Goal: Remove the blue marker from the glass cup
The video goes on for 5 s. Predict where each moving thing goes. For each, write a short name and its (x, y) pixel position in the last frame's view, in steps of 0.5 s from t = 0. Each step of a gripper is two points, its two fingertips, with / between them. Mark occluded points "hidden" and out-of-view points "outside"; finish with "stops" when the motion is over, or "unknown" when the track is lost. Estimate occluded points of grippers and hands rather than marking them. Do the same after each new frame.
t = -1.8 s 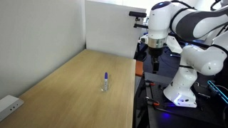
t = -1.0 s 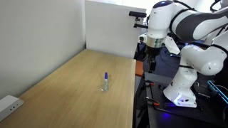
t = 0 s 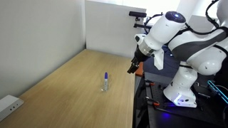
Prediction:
gripper: (132, 62)/(129, 72) (127, 61)/(121, 70) (121, 60)/(112, 66) (116, 62)/(106, 66) (115, 63)/(105, 68) (118, 64)/(108, 68) (115, 66)/(105, 69) (108, 71)/(98, 73) (107, 72)/(96, 74) (110, 72)/(99, 72) (111, 71)/(100, 72)

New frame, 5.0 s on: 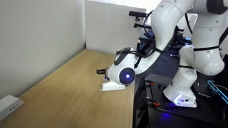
blue marker: (106, 81) hidden hidden hidden hidden hidden hidden hidden (104, 78) (107, 71) hidden
clear glass cup: (104, 84) (104, 84) (104, 84) (104, 84) (103, 84) (102, 86) (102, 87) stops
gripper: (111, 71)/(100, 72) (110, 73)/(99, 73) (107, 75)/(99, 75) (107, 75)/(99, 75) (104, 75)/(101, 75) (103, 76)/(100, 77) (103, 77)/(100, 77) (104, 75)/(101, 75) (105, 69)/(102, 70) (109, 62)/(106, 62) (114, 53)/(111, 52)

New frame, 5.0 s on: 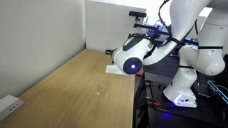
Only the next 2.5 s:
blue marker: hidden (112, 52) (112, 51) (111, 54) (110, 59) (108, 73)
gripper: (114, 53)/(111, 52) (115, 47)/(112, 46) (114, 46)/(111, 45) (112, 49)/(110, 48) (112, 53)/(109, 52) (113, 53)/(106, 51)

